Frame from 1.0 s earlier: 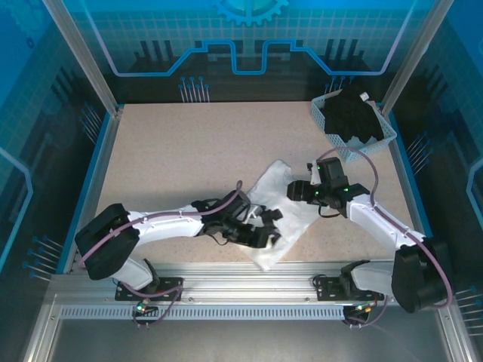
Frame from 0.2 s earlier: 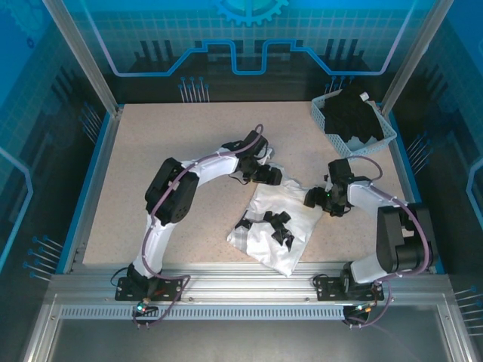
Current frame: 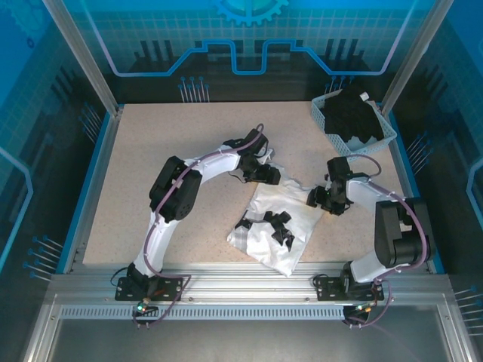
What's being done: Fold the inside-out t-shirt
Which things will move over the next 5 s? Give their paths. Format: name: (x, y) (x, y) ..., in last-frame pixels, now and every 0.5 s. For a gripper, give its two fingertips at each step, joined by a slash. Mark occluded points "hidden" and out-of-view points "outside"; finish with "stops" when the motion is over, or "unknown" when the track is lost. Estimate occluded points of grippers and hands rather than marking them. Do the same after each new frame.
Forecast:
white t-shirt with black print: (276, 219) (275, 216) (273, 201) (268, 179) (264, 179) (260, 180) (260, 182) (261, 183) (264, 183) (236, 171) (203, 158)
robot's left gripper: (262, 182)/(276, 184) (271, 188)/(273, 188) (255, 172)/(255, 172) (241, 131)/(241, 131) (230, 132)/(231, 132) (234, 179)/(234, 179) (227, 188)/(231, 186) (219, 188)/(232, 182) (230, 191)/(244, 186) (247, 188)/(247, 188) (203, 164)/(204, 164)
robot's right gripper: (310, 204)/(325, 209) (305, 197)/(310, 199) (303, 178)/(303, 178) (292, 122)/(293, 122) (285, 128)/(285, 128) (288, 173)/(288, 173) (280, 173)/(283, 174) (288, 169)/(300, 169) (288, 175)/(300, 176) (288, 175)/(300, 175) (295, 167)/(308, 167)

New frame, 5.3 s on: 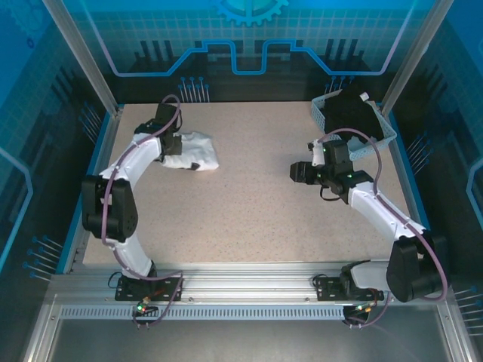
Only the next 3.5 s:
white t-shirt with black print: (185, 152) (150, 147) (126, 145) stops
robot's left gripper: (166, 148)/(167, 148) (113, 144)/(114, 144) (91, 129)/(106, 137) (111, 130)/(142, 123) (130, 183)/(156, 174) (140, 174)/(166, 170) (148, 172)/(174, 170) (154, 168)/(179, 166)
robot's right gripper: (292, 170)/(305, 170) (290, 169)/(302, 169) (291, 169)/(303, 169) (294, 169)/(317, 168) (320, 178)/(347, 177) (315, 171)/(341, 169) (312, 168)/(338, 165) (312, 168)/(338, 165)

